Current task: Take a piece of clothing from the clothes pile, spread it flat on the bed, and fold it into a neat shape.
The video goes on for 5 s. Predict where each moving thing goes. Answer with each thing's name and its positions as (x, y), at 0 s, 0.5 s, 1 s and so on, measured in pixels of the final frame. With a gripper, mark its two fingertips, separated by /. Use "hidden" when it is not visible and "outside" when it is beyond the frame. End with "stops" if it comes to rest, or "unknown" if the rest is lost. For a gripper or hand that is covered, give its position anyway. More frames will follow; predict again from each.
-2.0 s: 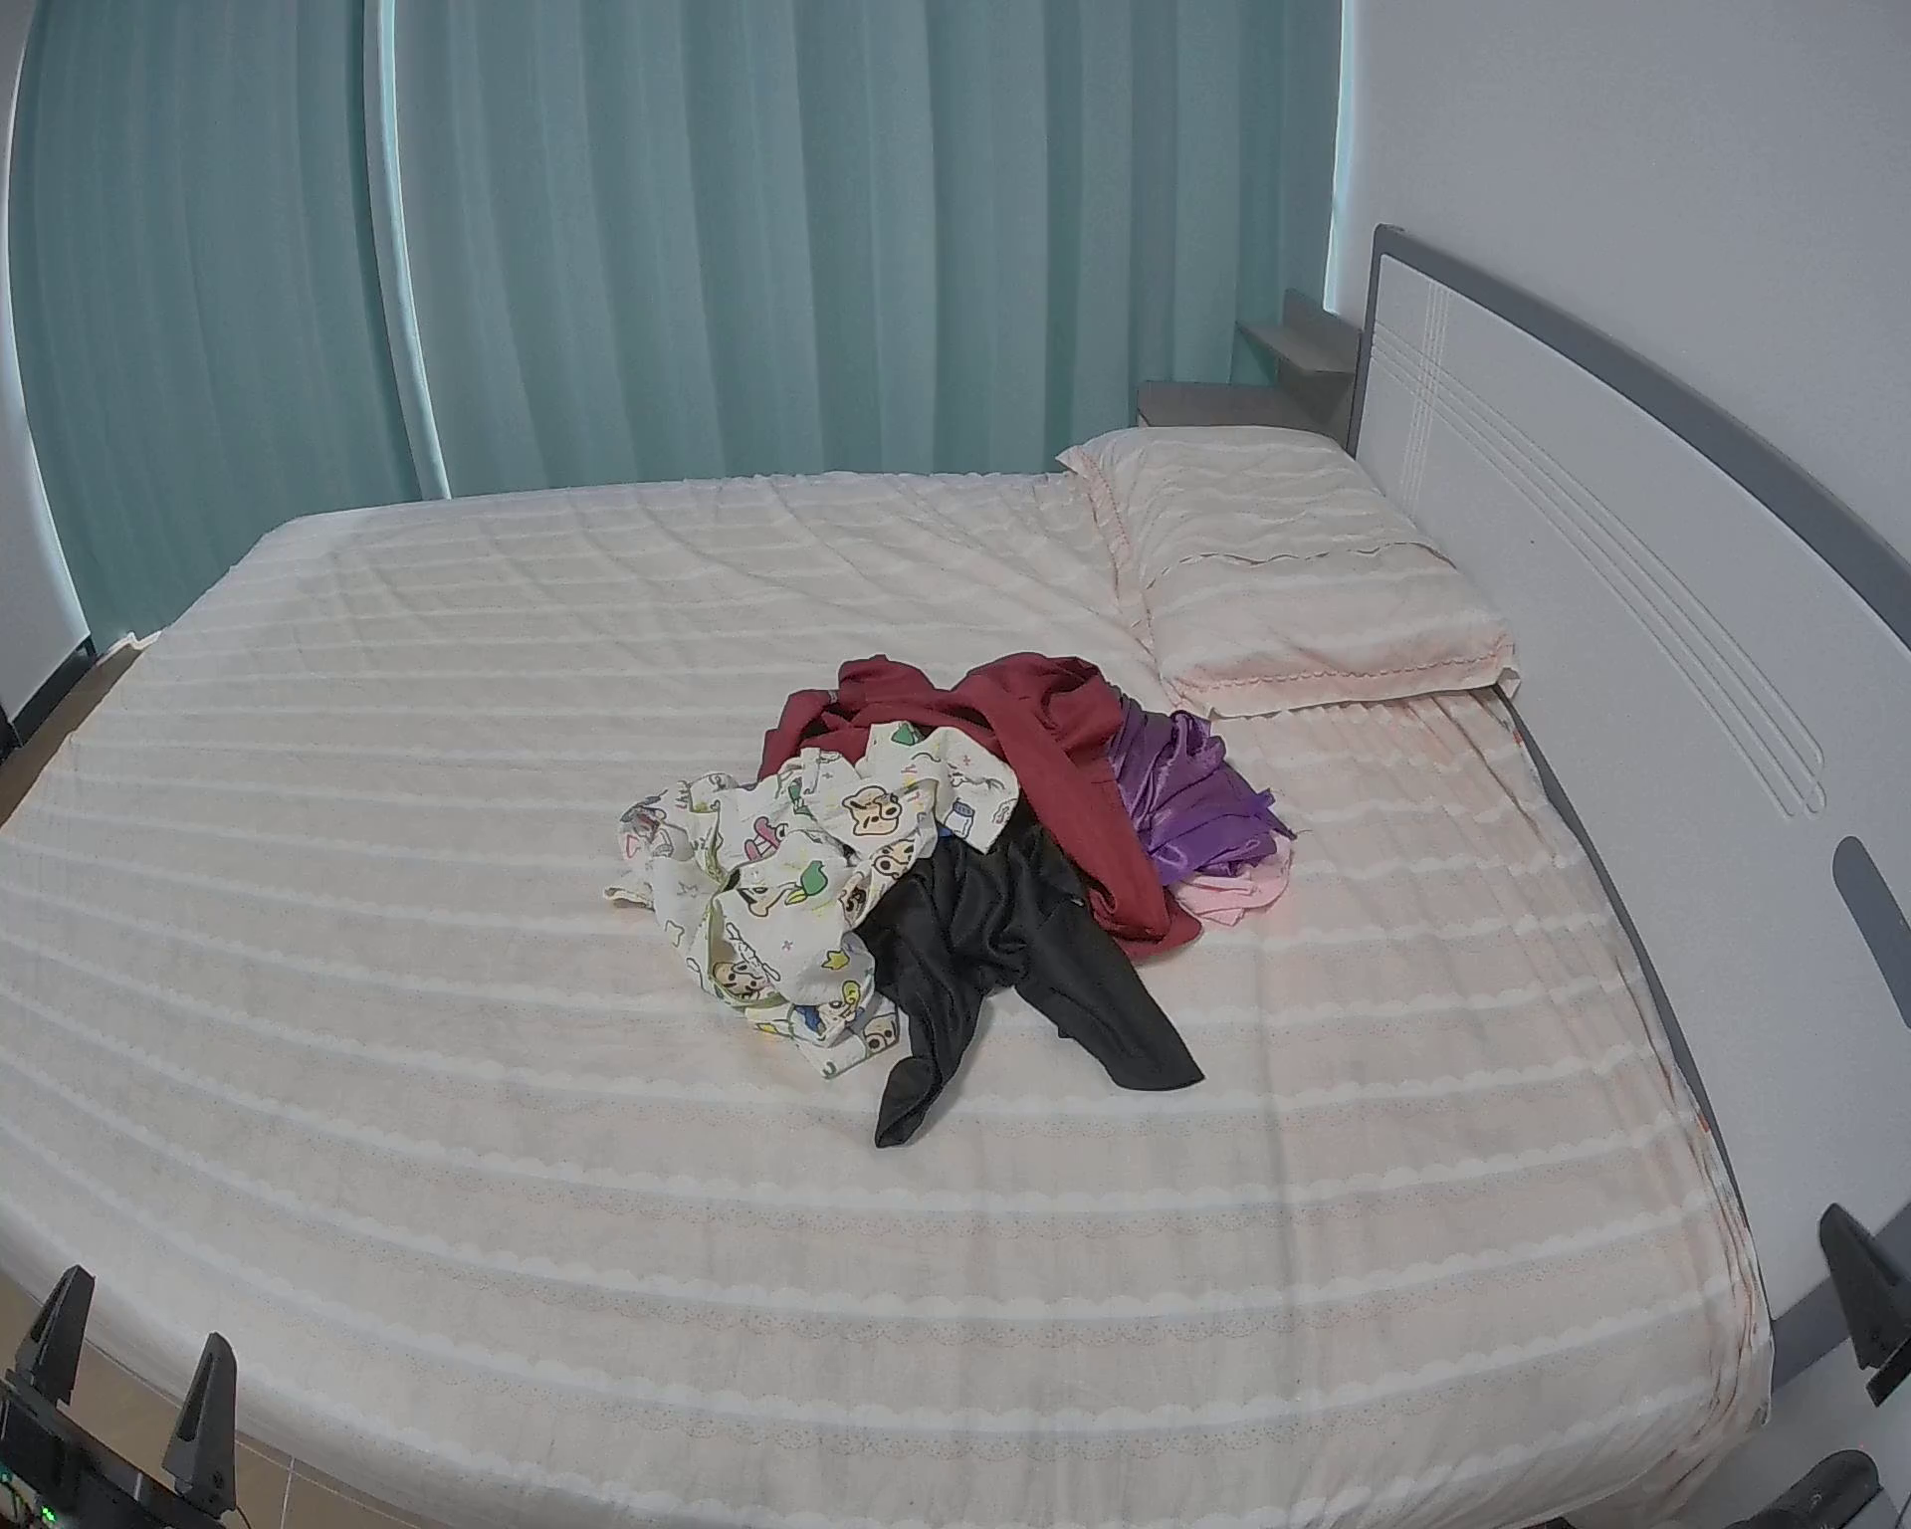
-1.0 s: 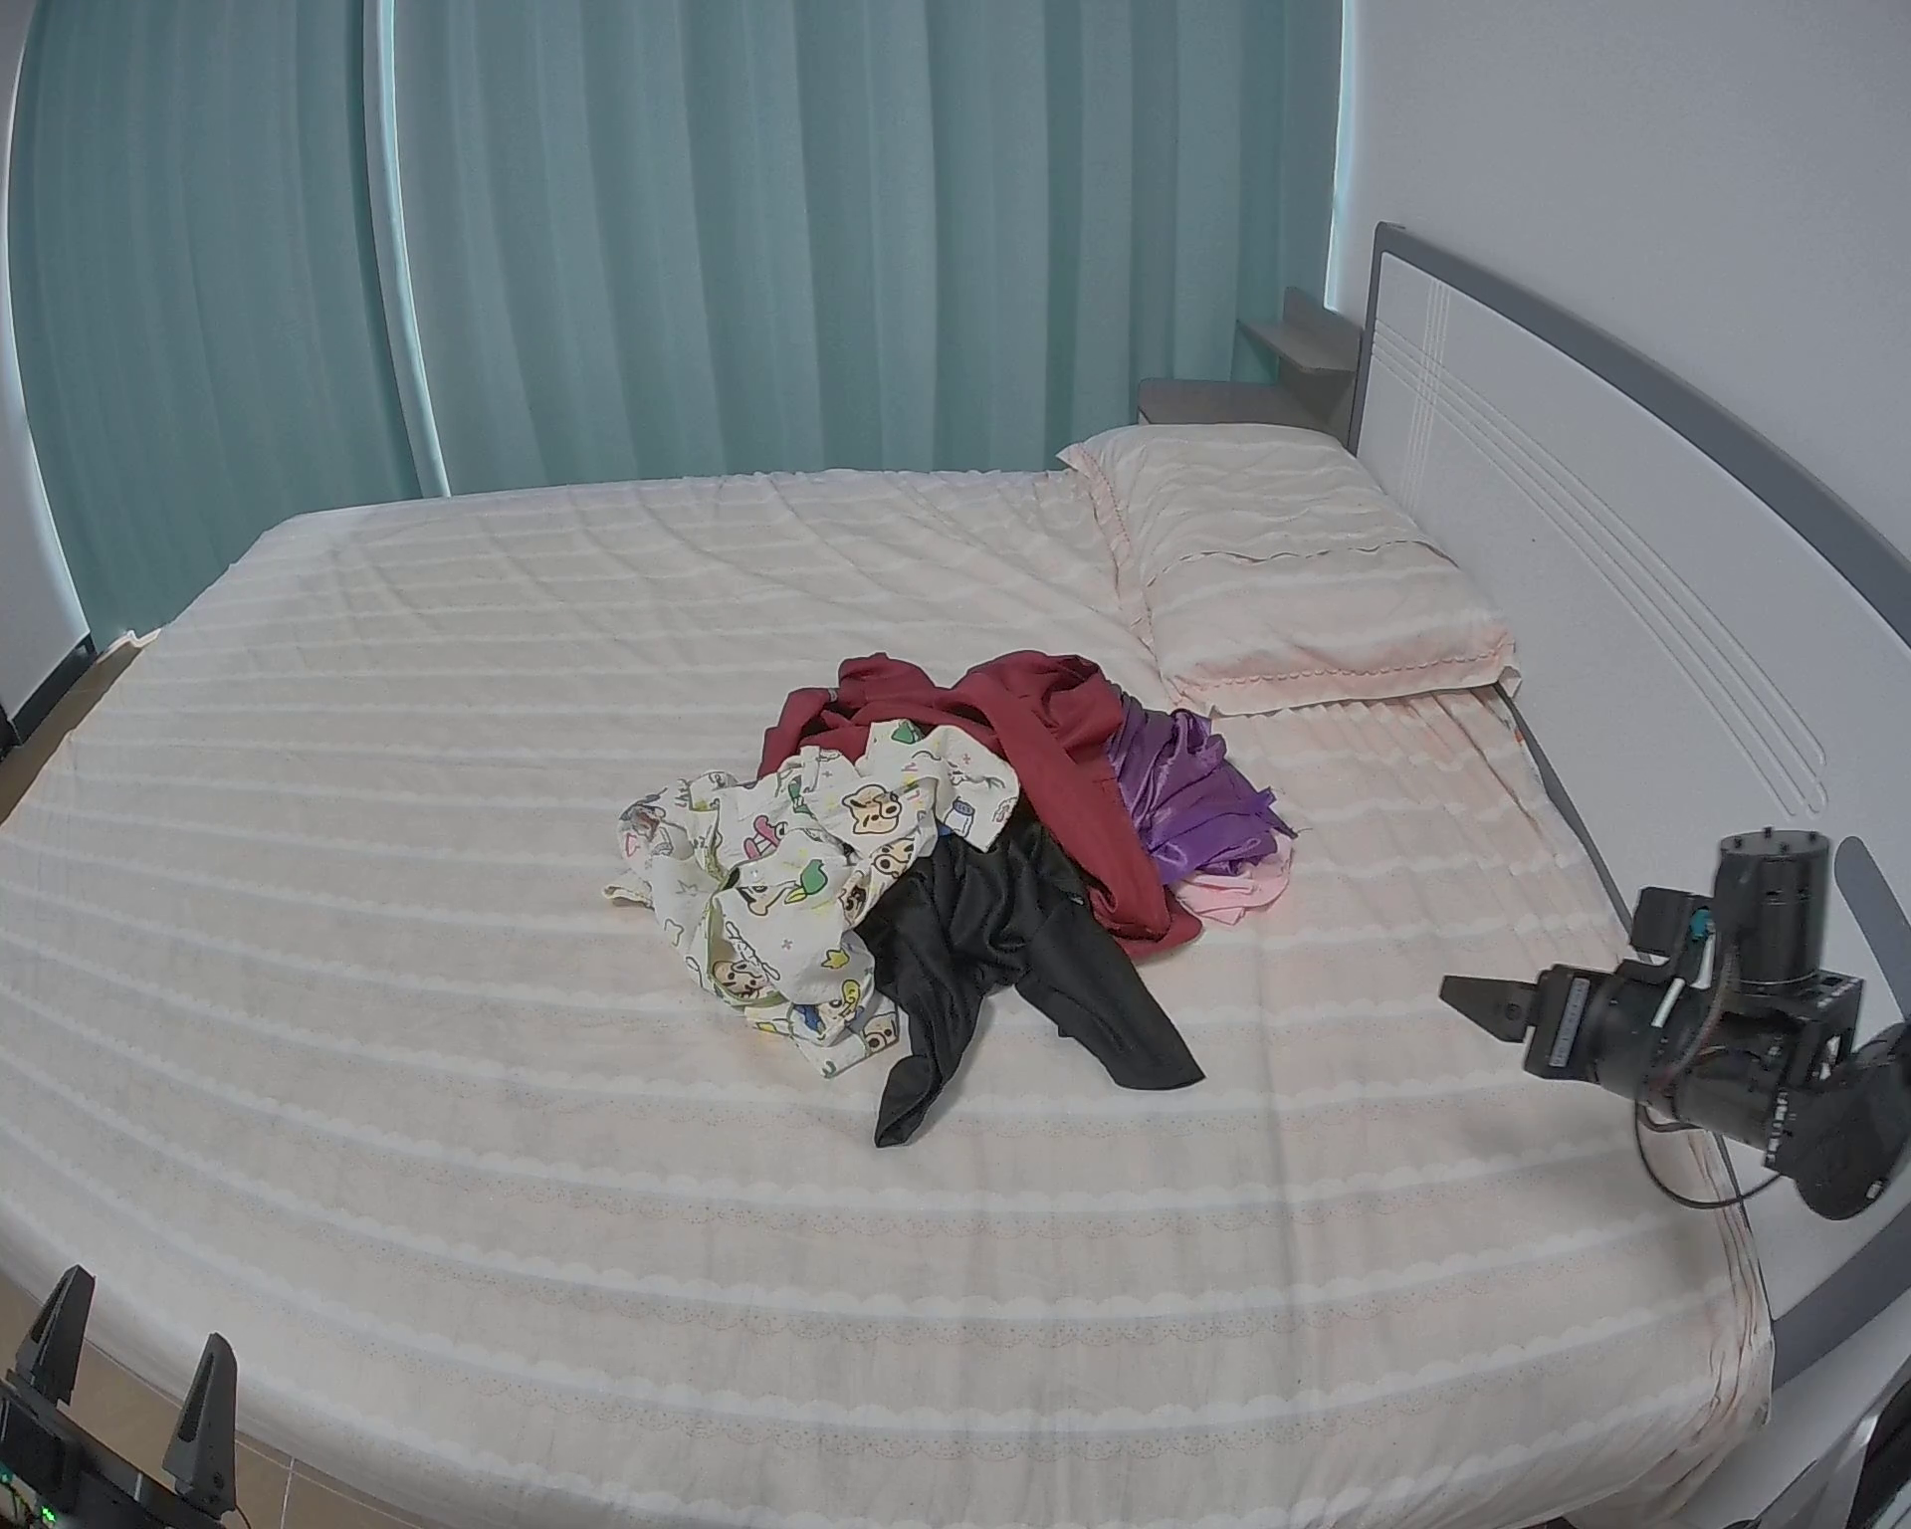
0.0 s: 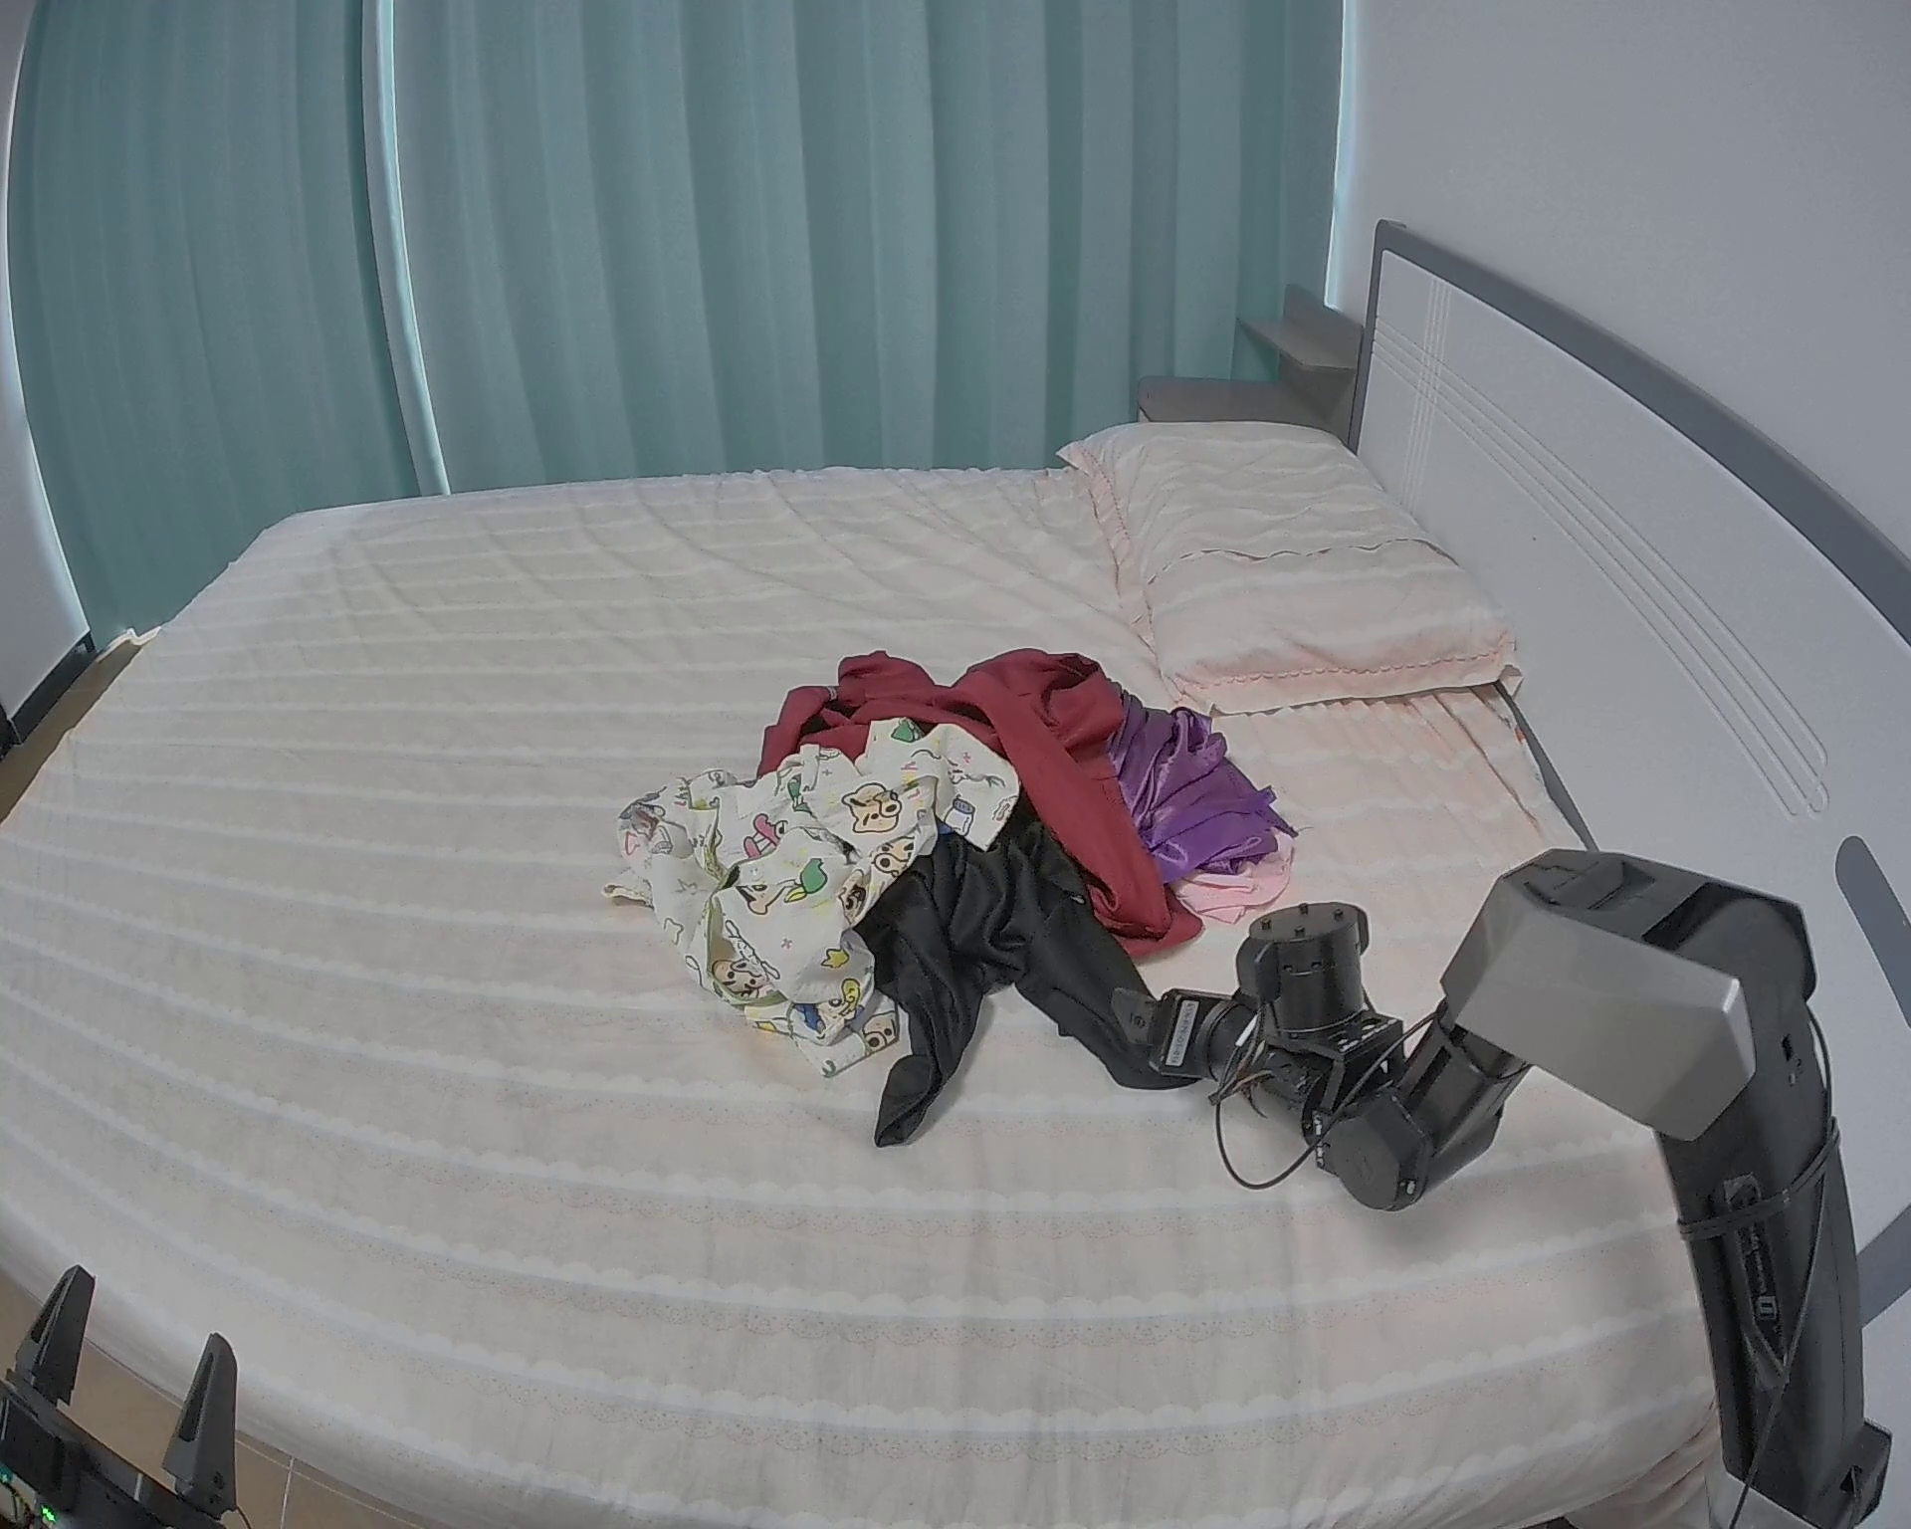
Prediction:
black T-shirt: (997, 944) (997, 944) (997, 944) (994, 938) (1047, 986) (1099, 1035) (1120, 1056) stops
robot's left gripper: (85, 1273)/(217, 1338) (85, 1273)/(217, 1338) (85, 1273)/(217, 1338) (86, 1273)/(217, 1338) (85, 1273)/(217, 1338) (45, 1224)/(164, 1308) (218, 1271)/(346, 1396) (385, 1196)/(513, 1282) (618, 1171)/(762, 1194) (799, 1109)/(936, 1110) (846, 1109)/(977, 1110)
robot's right gripper: (1127, 991)/(1243, 1008) (1071, 1017)/(1187, 1024) (1060, 1032)/(1143, 1030) (1114, 1011)/(1122, 1012) (1194, 1079)/(1202, 1080) (1356, 1146)/(1362, 1147) stops

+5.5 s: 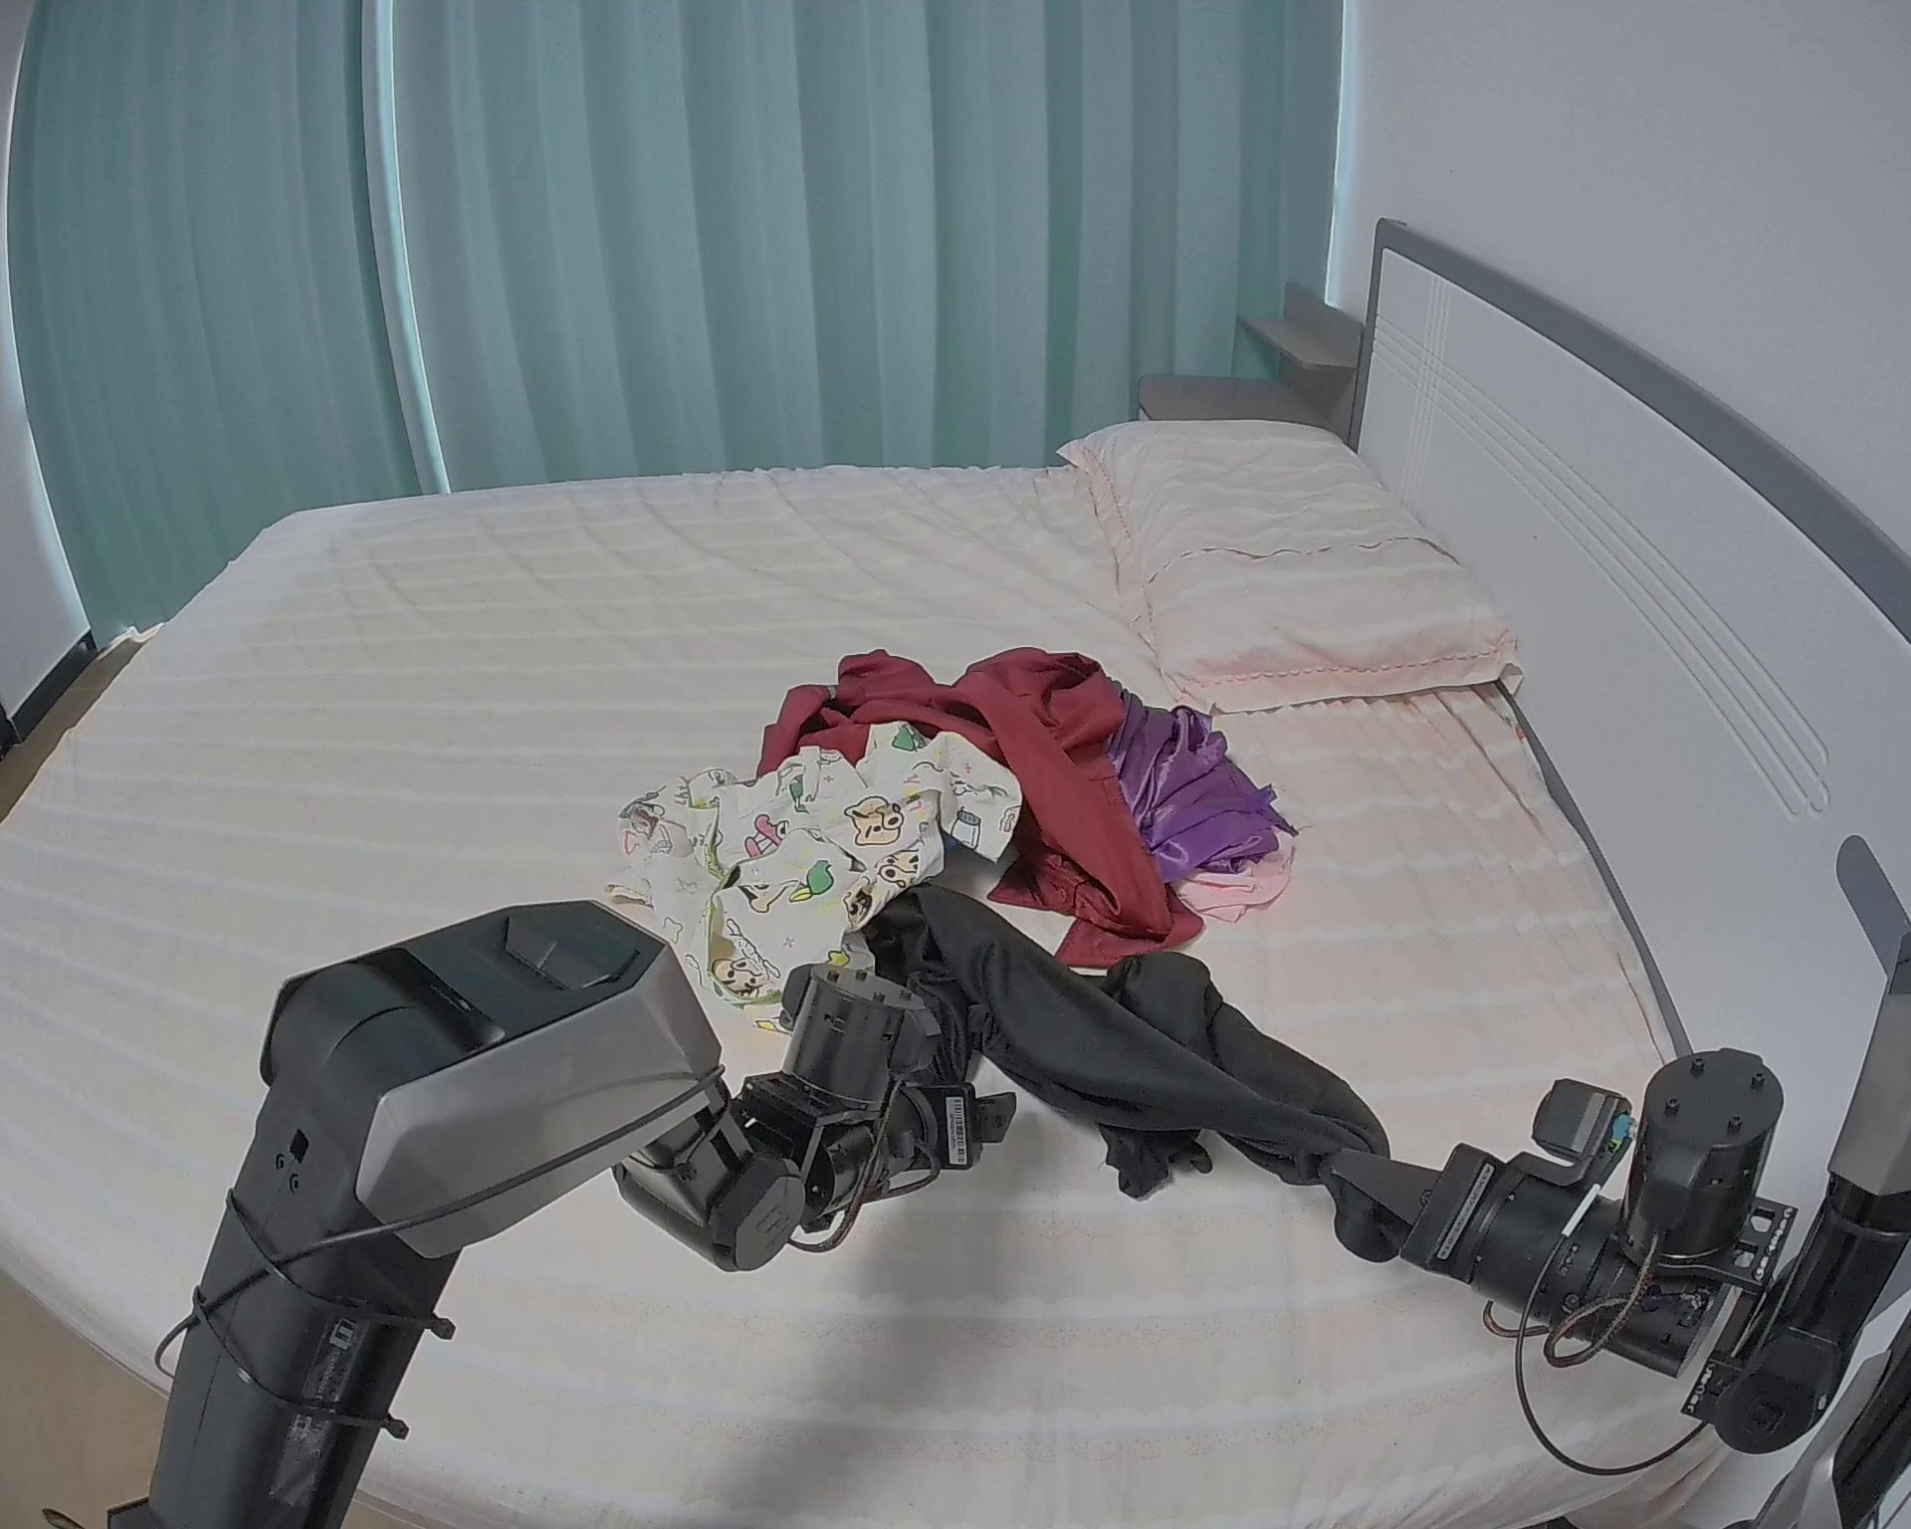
black T-shirt: (1117, 1063) (1117, 1063) (1117, 1063) (1097, 1072) (1067, 1089) (1059, 1113) (1044, 1124) (1040, 1111) (1035, 1098) (1044, 1089) (1073, 1088)
robot's left gripper: (872, 1097)/(1002, 1096) (867, 1107)/(982, 1107) (901, 1091)/(910, 1090) (873, 1134)/(883, 1133) (838, 918)/(850, 914) (746, 967)/(757, 963) (735, 1010)/(745, 1005) (734, 1021)/(743, 1016) (704, 990)/(712, 983) (692, 979)/(700, 972) (686, 973)/(694, 966)
robot's right gripper: (1346, 1157)/(1352, 1160) (1344, 1156)/(1350, 1159) (1341, 1161)/(1347, 1164) (1304, 1196)/(1311, 1197) (1311, 970)/(1316, 971) (1308, 982)/(1314, 984) (1319, 996)/(1324, 997) (1319, 994)/(1324, 995) (1318, 993)/(1323, 995) (1327, 984)/(1332, 985) (1333, 978)/(1339, 980)

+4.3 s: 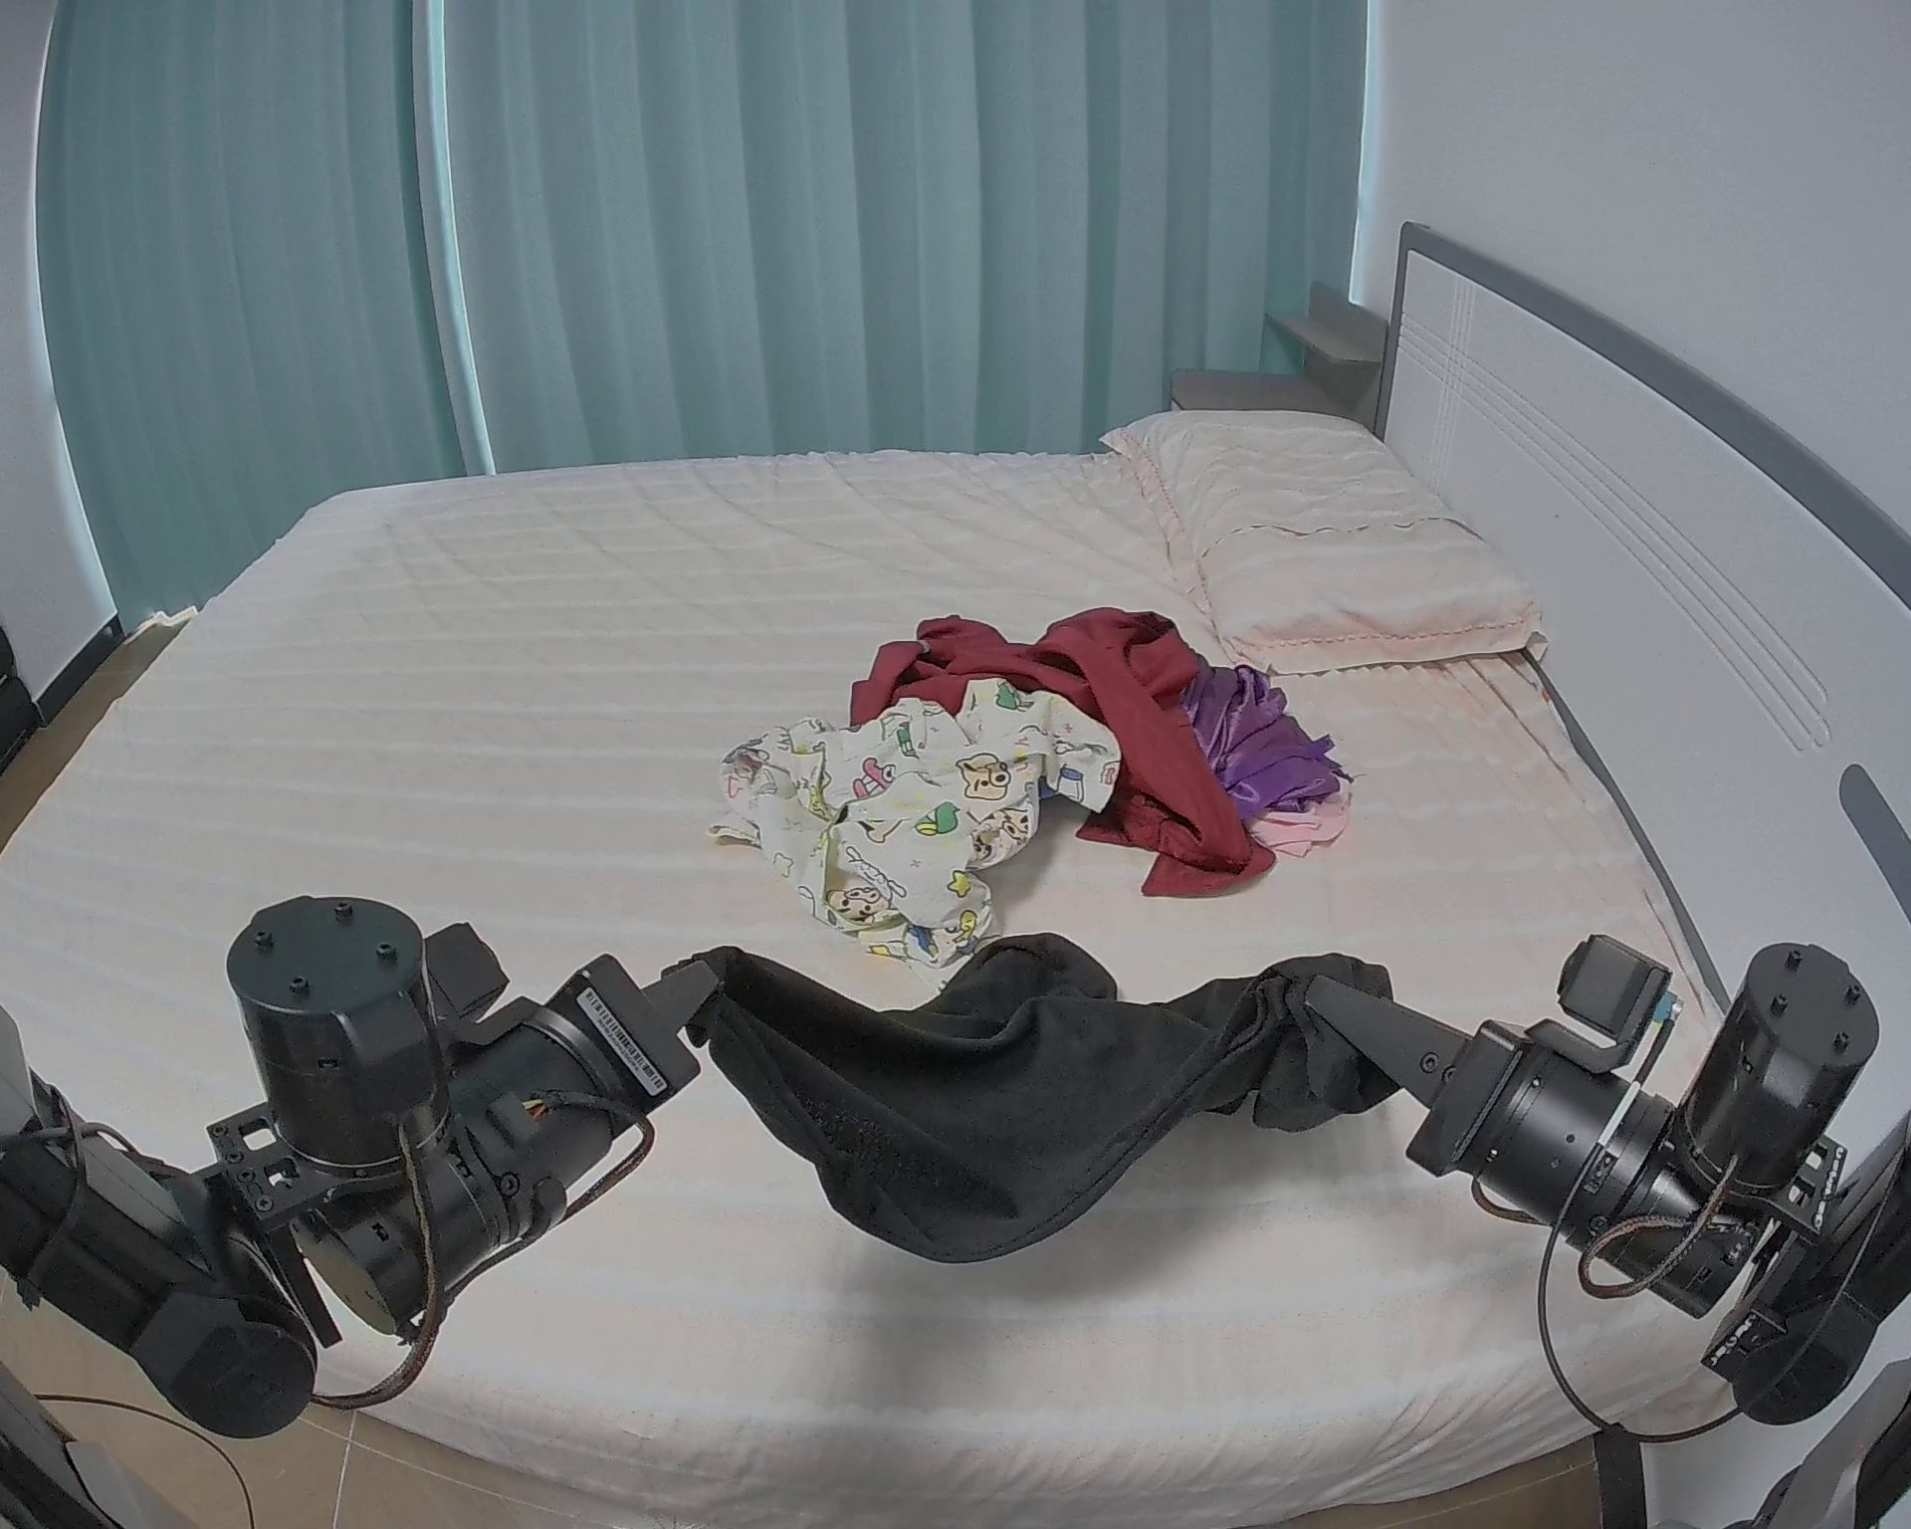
black T-shirt: (1033, 1090) (1061, 1088) (1093, 1093) (1103, 1119) (1111, 1129) (1129, 1129) (1141, 1111) (1176, 1066) (1147, 936) (1110, 859) (1102, 954)
robot's left gripper: (695, 982)/(703, 976) (690, 974)/(698, 967) (687, 974)/(694, 967) (688, 976)/(696, 969) (685, 971)/(693, 964) (674, 965)/(682, 958) (679, 975)/(686, 968) (646, 923)/(655, 917) (547, 669)/(554, 658) (624, 611)/(632, 600) (705, 682)/(712, 674)
robot's right gripper: (1322, 987)/(1328, 988) (1334, 976)/(1340, 978) (1321, 995)/(1327, 996) (1312, 1008)/(1318, 1009) (1322, 991)/(1327, 993) (1353, 962)/(1358, 964) (1415, 943)/(1419, 944) (1572, 829)/(1570, 830) (1669, 255)/(1667, 267) (1471, 335)/(1474, 344) (1365, 494)/(1369, 501)

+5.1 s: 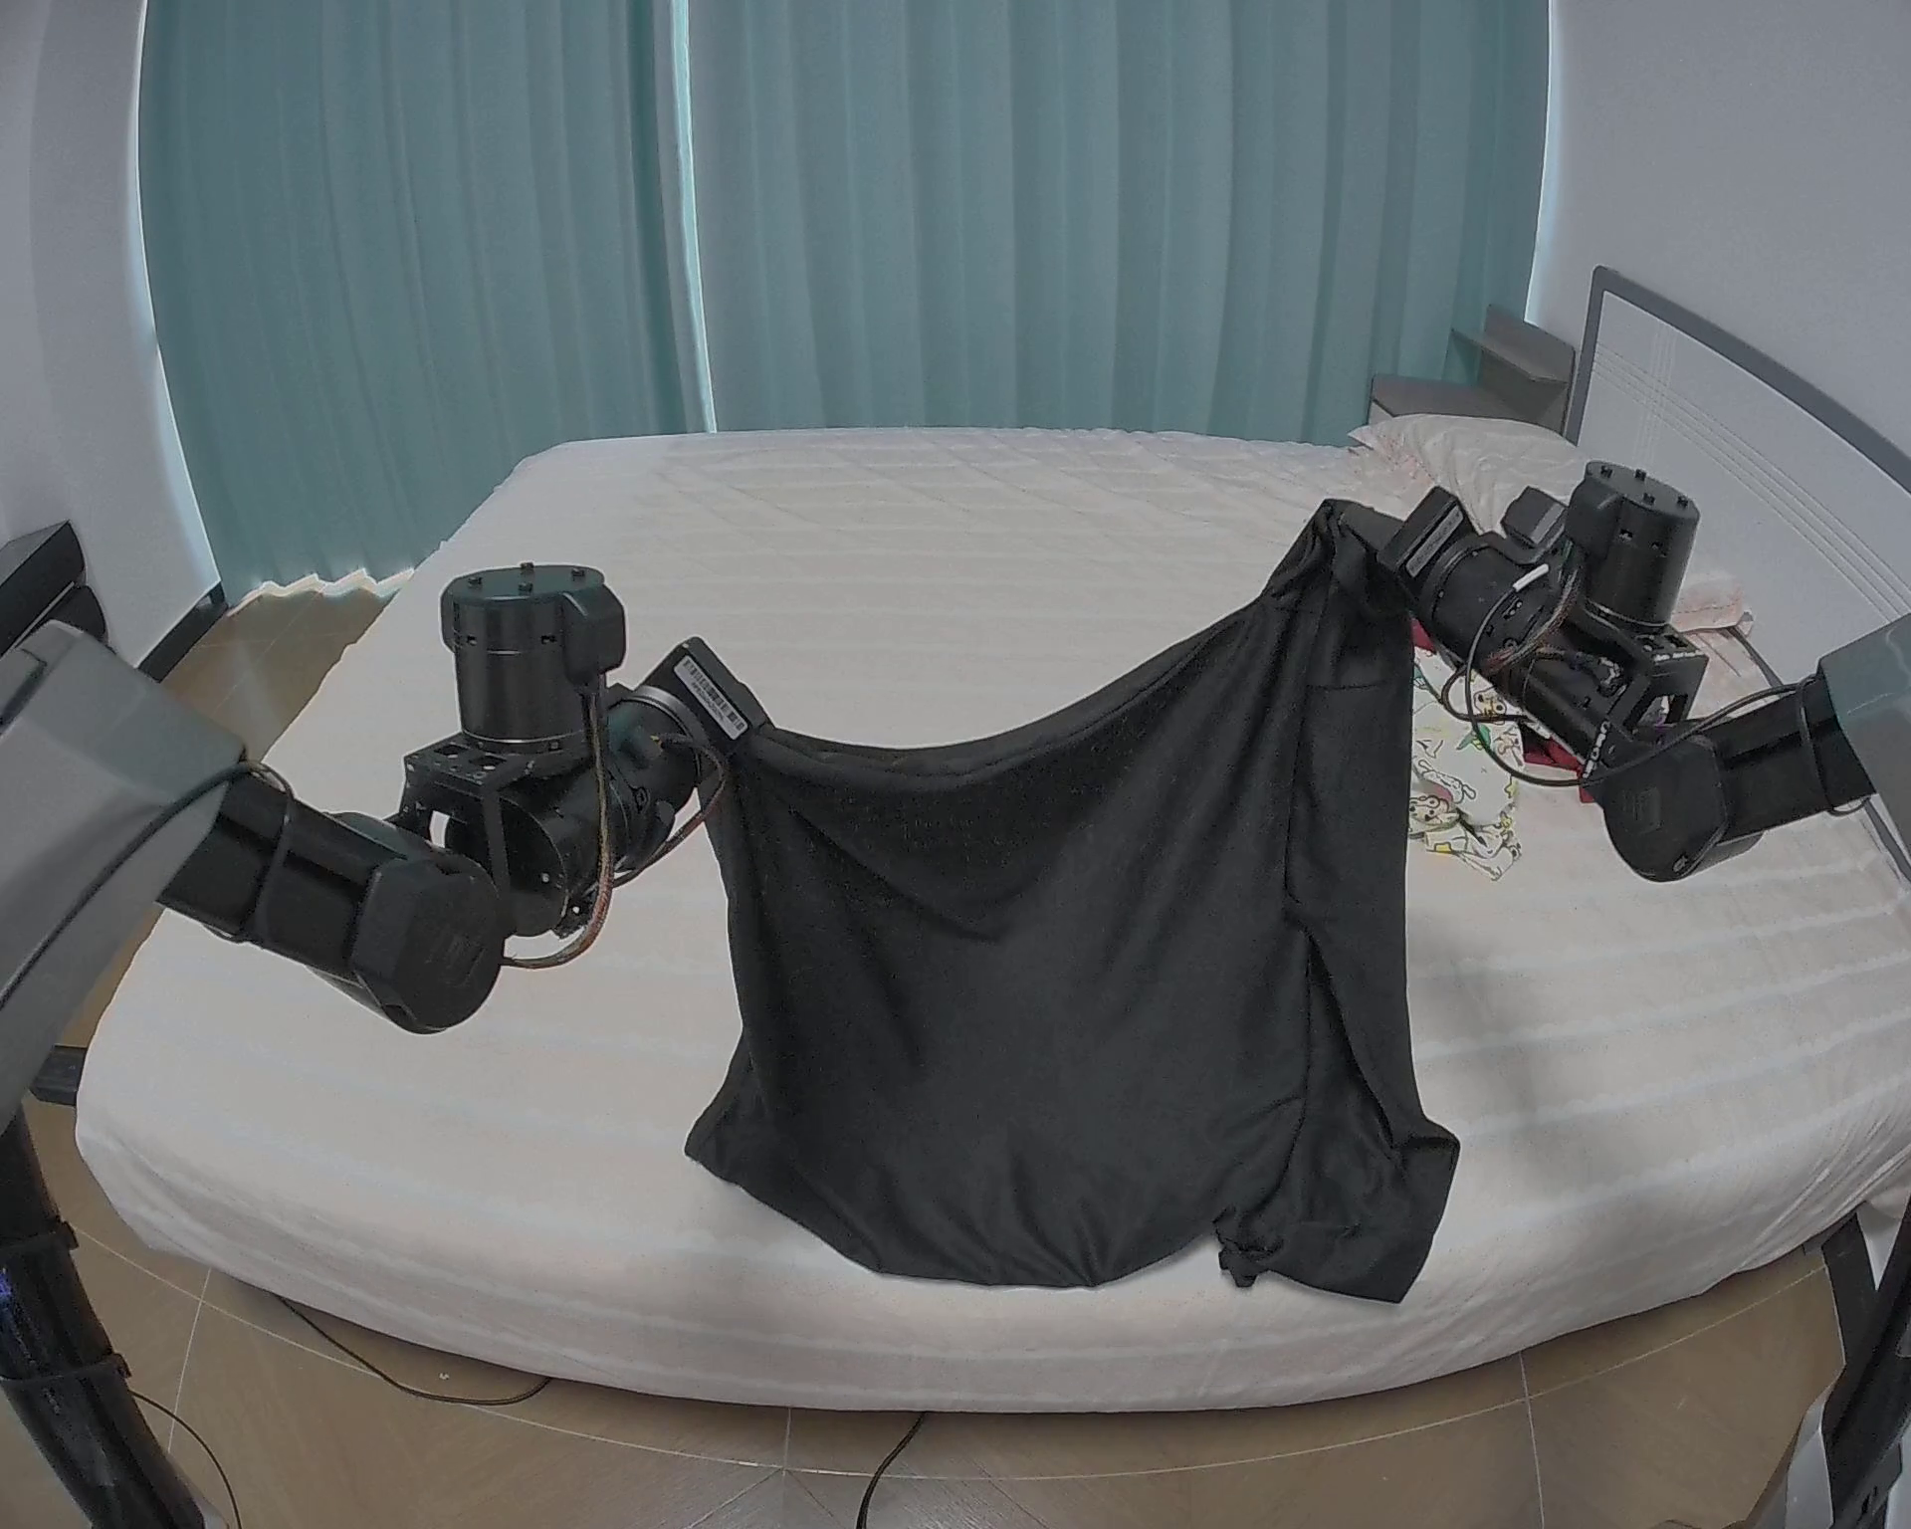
black T-shirt: (1102, 977) (1102, 1114) (1085, 1169) (1078, 1193) (1078, 1194) (1078, 1194) (1079, 1194) (1086, 1193) stops
robot's left gripper: (717, 705)/(724, 697) (754, 832)/(762, 826) (715, 928)/(803, 864) (615, 950)/(720, 880) (619, 1037)/(725, 960) (653, 1105)/(743, 1009) (675, 1170)/(768, 1082) (676, 1185)/(771, 1100) (674, 1211)/(776, 1134) (677, 1243)/(783, 1174) (672, 1273)/(786, 1212)
robot's right gripper: (1355, 520)/(1359, 527) (1323, 657)/(1328, 663) (1284, 749)/(1338, 797) (1361, 811)/(1449, 866) (1381, 953)/(1475, 994) (1332, 1112)/(1439, 1113) (1310, 1174)/(1418, 1156) (1446, 1117)/(1452, 1117) (1522, 1080)/(1528, 1080) (1491, 1060)/(1587, 1065) (1474, 1095)/(1572, 1103)

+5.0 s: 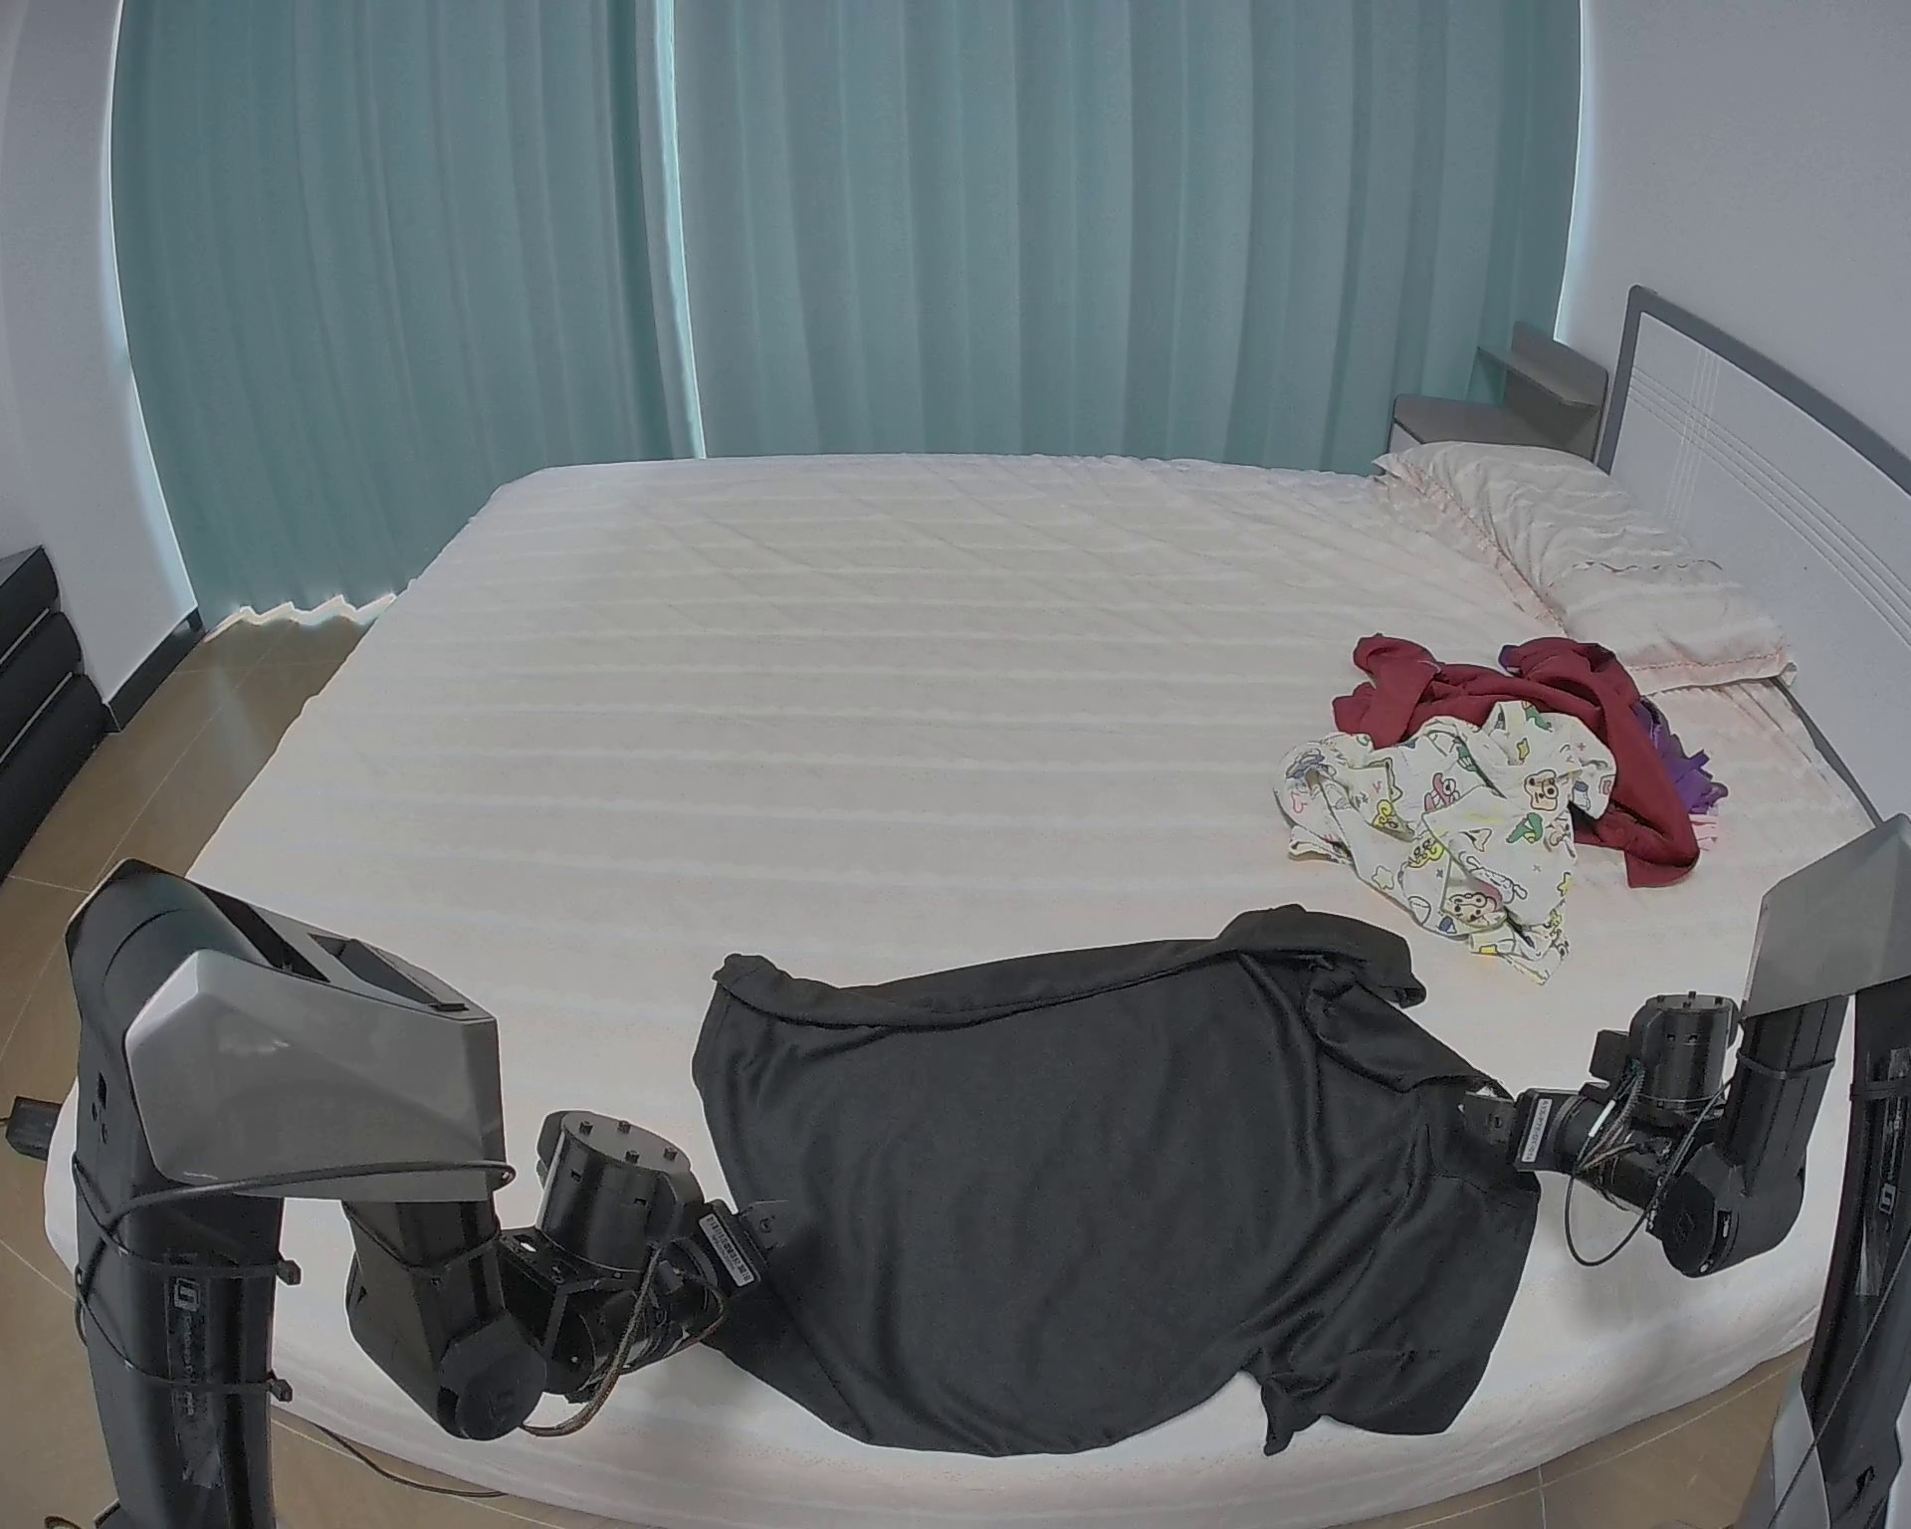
robot's left gripper: (672, 1273)/(786, 1212) (644, 1291)/(767, 1245) (669, 1302)/(727, 1291) (630, 1365)/(639, 1365) (584, 1422)/(593, 1423) (598, 1401)/(608, 1402) (602, 1401)/(612, 1402) (607, 1403)/(618, 1404) (553, 1400)/(704, 1410) (570, 1291)/(718, 1263) (596, 1232)/(739, 1190)
robot's right gripper: (1474, 1095)/(1572, 1103) (1464, 1134)/(1562, 1143) (1461, 1154)/(1559, 1163) (1459, 1238)/(1552, 1256) (1461, 1263)/(1554, 1280) (1429, 1293)/(1518, 1304) (1501, 1298)/(1506, 1298) (1546, 1328)/(1558, 1326) (1520, 1274)/(1623, 1272) (1606, 1131)/(1701, 1150) (1610, 1092)/(1703, 1120)

